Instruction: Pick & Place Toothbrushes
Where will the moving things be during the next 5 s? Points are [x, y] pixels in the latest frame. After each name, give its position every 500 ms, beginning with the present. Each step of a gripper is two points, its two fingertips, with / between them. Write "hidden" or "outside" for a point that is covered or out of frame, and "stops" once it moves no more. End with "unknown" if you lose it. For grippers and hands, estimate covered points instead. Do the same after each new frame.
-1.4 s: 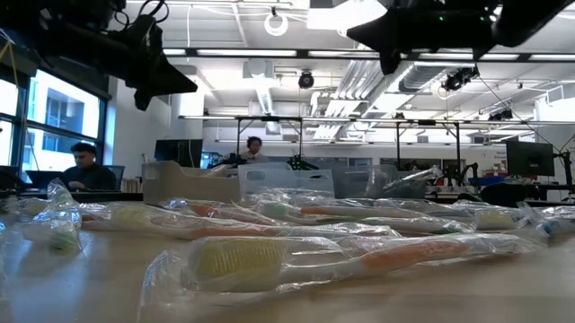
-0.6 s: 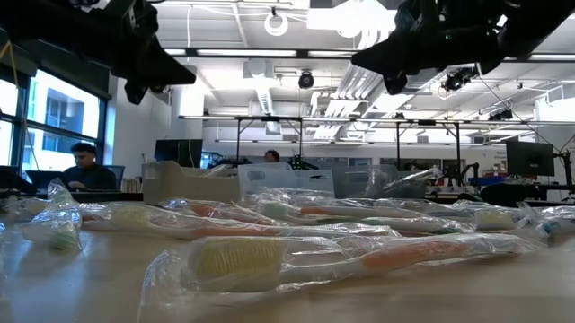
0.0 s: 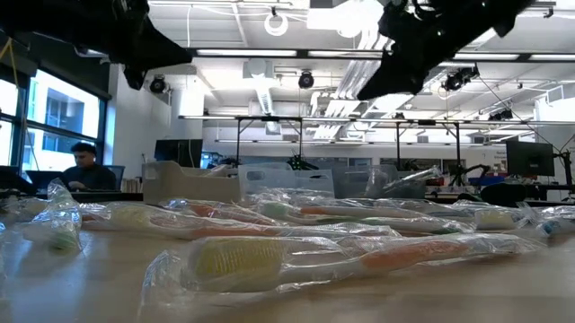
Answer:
wrapped blue toothbrush: [460, 214] [460, 214] [460, 214] [460, 214] [460, 214] [460, 214] [460, 214] [460, 214] [445, 203] [429, 191] [375, 132]
robot's right gripper: [358, 97]/[358, 97] [380, 115]/[380, 115] [399, 158]/[395, 158] [415, 196]/[409, 192] [433, 211]/[425, 206] [445, 213]/[439, 208] [449, 213]/[444, 211] [450, 223]/[447, 221] [447, 221]/[446, 221] [415, 191]/[415, 191] [363, 121]/[363, 121]

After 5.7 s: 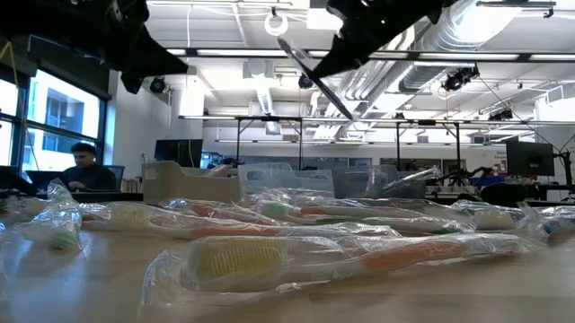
wrapped blue toothbrush: [315, 79] [287, 87] [271, 121] [282, 139] [287, 155] [287, 173] [285, 179] stops
robot's left gripper: [189, 69]/[189, 69] [183, 83]/[183, 83] [185, 80]/[185, 80] [185, 80]/[185, 80] [185, 79]/[185, 79] [185, 79]/[185, 79] [185, 78]/[185, 78] [185, 78]/[185, 78] [188, 74]/[188, 74] stops
robot's right gripper: [310, 78]/[310, 78] [283, 86]/[283, 86] [270, 121]/[270, 121] [282, 134]/[282, 134] [285, 162]/[285, 161] [291, 170]/[290, 166] [293, 159]/[291, 152] [312, 122]/[312, 121] [332, 103]/[332, 103] [347, 122]/[347, 122] [362, 138]/[362, 138]

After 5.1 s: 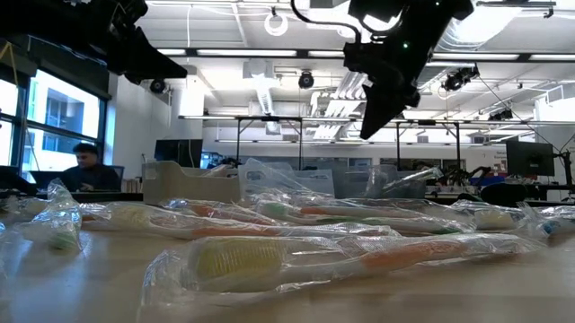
wrapped green toothbrush: [354, 205] [354, 205] [354, 205] [354, 205] [354, 205] [354, 205] [354, 205] [354, 205] [354, 205] [354, 205] [356, 187]
robot's right gripper: [363, 138]/[363, 138] [346, 109]/[346, 109] [343, 104]/[345, 105] [332, 117]/[348, 126] [326, 151]/[341, 158] [321, 191]/[336, 196] [330, 201]/[345, 205] [332, 206]/[343, 209] [354, 215]/[365, 217] [365, 218]/[366, 218] [365, 197]/[365, 197]

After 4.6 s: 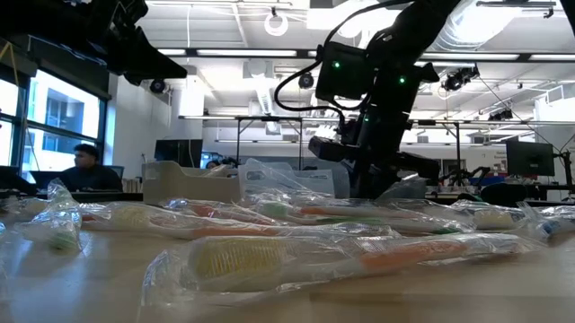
wrapped green toothbrush: [354, 205] [357, 182] [359, 127] [369, 107] [380, 117] [388, 128] [386, 153] [384, 177] [383, 182] [382, 183] [378, 184]
robot's right gripper: [365, 218]/[366, 218] [364, 184]/[364, 184] [360, 115]/[360, 115] [376, 101]/[377, 101] [386, 112]/[386, 112] [392, 125]/[392, 125] [381, 143]/[381, 143] [382, 173]/[382, 173] [382, 181]/[382, 181] [385, 185]/[387, 185] [374, 170]/[383, 169]

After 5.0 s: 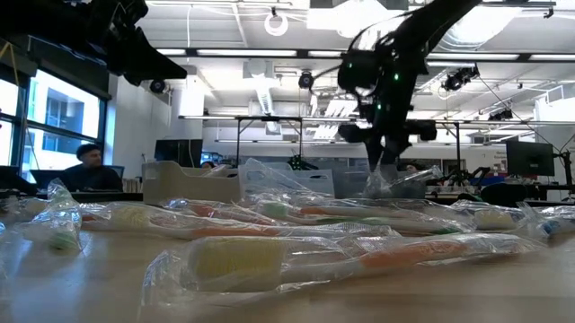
wrapped blue toothbrush: [509, 213] [509, 213] [509, 213] [509, 213] [509, 213] [509, 213] [509, 213] [509, 213] [510, 215] [507, 213] [491, 200]
robot's right gripper: [374, 170]/[383, 169] [366, 135]/[374, 136] [400, 129]/[406, 132] [440, 138]/[445, 138] [446, 137]/[452, 138] [500, 177]/[508, 175] [507, 202]/[515, 200] [518, 221]/[527, 219] [519, 222]/[523, 221] stops

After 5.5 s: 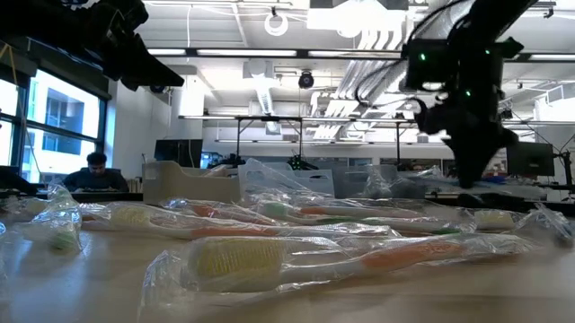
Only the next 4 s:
wrapped blue toothbrush: [474, 188] [411, 135] [349, 82] [316, 73] [309, 84] [308, 86] [308, 87] [310, 91] [312, 95]
robot's left gripper: [185, 82]/[185, 82] [186, 80]/[186, 80] [186, 83]/[186, 83] [195, 66]/[198, 61] [221, 76]/[225, 70] [241, 78]/[244, 71] [260, 68]/[262, 60] [301, 73]/[303, 66] [305, 85]/[308, 78]
robot's right gripper: [466, 188]/[467, 188] [404, 153]/[404, 153] [333, 81]/[334, 82] [313, 81]/[313, 82] [305, 92]/[305, 92] [306, 91]/[306, 91] [306, 91]/[306, 91] [307, 98]/[308, 98] [310, 102]/[311, 102]

